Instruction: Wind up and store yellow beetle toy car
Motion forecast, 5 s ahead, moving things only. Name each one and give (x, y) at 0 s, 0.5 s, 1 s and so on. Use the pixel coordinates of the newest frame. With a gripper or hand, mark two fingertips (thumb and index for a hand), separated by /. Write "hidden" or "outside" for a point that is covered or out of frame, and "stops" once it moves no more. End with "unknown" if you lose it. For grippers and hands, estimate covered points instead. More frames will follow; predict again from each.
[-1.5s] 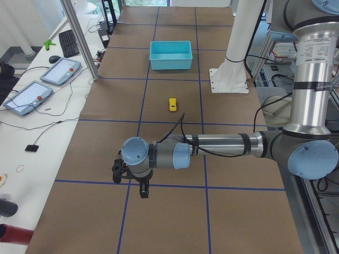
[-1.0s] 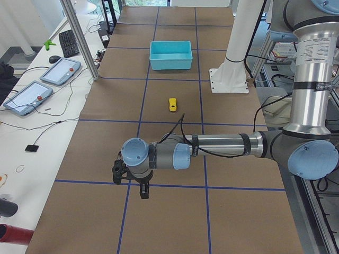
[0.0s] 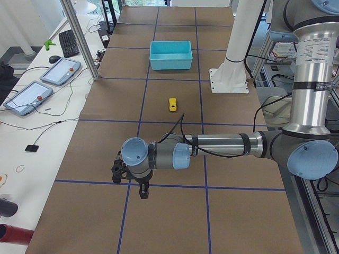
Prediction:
robot's left gripper: (145, 192)/(145, 172) (139, 188)/(141, 168) (128, 160)/(131, 142) (129, 114)/(138, 101) (152, 88)/(163, 79) (164, 82)/(177, 77) (169, 82)/(183, 80) (170, 85)/(184, 86) (167, 92)/(180, 93) (166, 97)/(178, 97) (168, 99)/(180, 99)
robot's right gripper: (167, 6)/(171, 2) (167, 6)/(171, 2) (167, 6)/(170, 2) (168, 8)/(170, 3) (170, 9)/(171, 4) (171, 11)/(171, 6) stops

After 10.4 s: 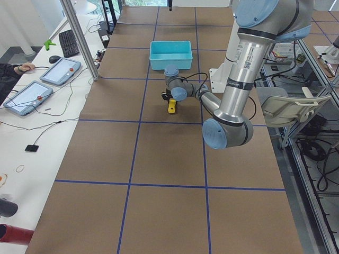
yellow beetle toy car: (172, 106) (172, 110) (172, 114) hidden hidden hidden hidden hidden (181, 75) stops
human hand: (30, 69)/(35, 67) (30, 69)/(35, 67) (30, 69)/(35, 67) (30, 69)/(35, 67) (30, 69)/(35, 67) (29, 69)/(35, 67) (23, 68)/(28, 66) (16, 68)/(21, 66) (10, 67)/(14, 65) outside outside
robot's left gripper: (169, 103)/(176, 104) (170, 106)/(177, 107) (170, 110)/(177, 111) (171, 114)/(178, 115) (170, 118)/(179, 119) (168, 122)/(181, 122) (166, 122)/(179, 122) (163, 123)/(177, 123) (155, 127)/(169, 122) (149, 137)/(162, 127) (147, 149)/(157, 135)
robot's right gripper: (171, 12)/(172, 8) (171, 12)/(172, 7) (171, 12)/(172, 7) (171, 12)/(172, 7) (171, 12)/(171, 7) (171, 12)/(171, 7) (171, 12)/(171, 7) (171, 12)/(171, 7) (170, 13)/(170, 8) (167, 16)/(166, 12) (163, 24)/(159, 20)

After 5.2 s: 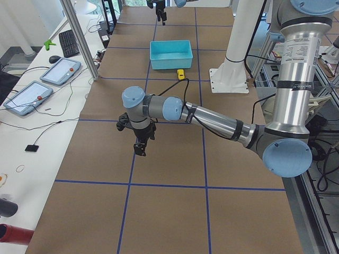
yellow beetle toy car: (181, 75) (181, 75) (181, 75) (181, 75) (181, 75) (181, 75) (181, 75) (181, 75) (181, 74) (181, 74) (182, 66)
robot's left gripper: (144, 155)/(153, 140) (141, 162)/(148, 146) (139, 169)/(146, 152) (139, 175)/(146, 158) (139, 176)/(145, 159) (138, 179)/(145, 161) (138, 181)/(144, 163) stops
robot's right gripper: (164, 26)/(159, 23) (168, 33)/(161, 29) (175, 36)/(166, 33) (181, 47)/(170, 46) (185, 57)/(174, 56) (188, 65)/(177, 64) (187, 70)/(175, 70) (185, 73)/(175, 73) (185, 74)/(175, 74) (183, 75)/(178, 75) (185, 64)/(179, 64)

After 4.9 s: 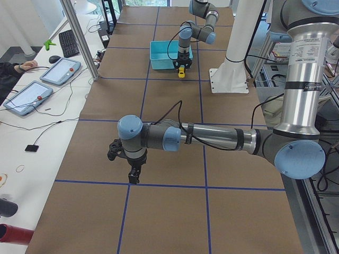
yellow beetle toy car: (182, 72) (177, 49) (174, 46) (172, 50) (171, 54) (170, 55) stops
human hand: (32, 66)/(37, 65) (32, 66)/(37, 65) (32, 66)/(37, 65) (32, 66)/(37, 65) (32, 66)/(37, 65) (32, 66)/(37, 65) (32, 66)/(37, 65) (32, 66)/(37, 65) (27, 67)/(32, 65) (12, 68)/(15, 66) (3, 69)/(5, 67)
robot's left gripper: (137, 182)/(144, 164) (139, 183)/(145, 166) (139, 183)/(145, 166) (139, 183)/(145, 166) (139, 184)/(145, 166) (139, 183)/(145, 166) (143, 179)/(148, 161) (146, 181)/(151, 162) (145, 183)/(150, 164) stops
robot's right gripper: (185, 67)/(179, 67) (179, 48)/(173, 48) (175, 46)/(170, 47) (174, 52)/(168, 52) (173, 55)/(168, 55) (174, 55)/(168, 55) (177, 50)/(166, 51) (173, 32)/(163, 32) (172, 16)/(163, 14) (176, 4)/(171, 1) outside

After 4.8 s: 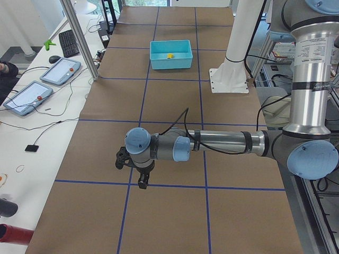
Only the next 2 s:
robot's left gripper: (147, 185)/(151, 166) (147, 185)/(151, 167) (147, 186)/(151, 167) (148, 191)/(152, 172) (148, 192)/(152, 173)
robot's right gripper: (180, 0)/outside outside outside (177, 2)/outside (172, 6)/(173, 1)

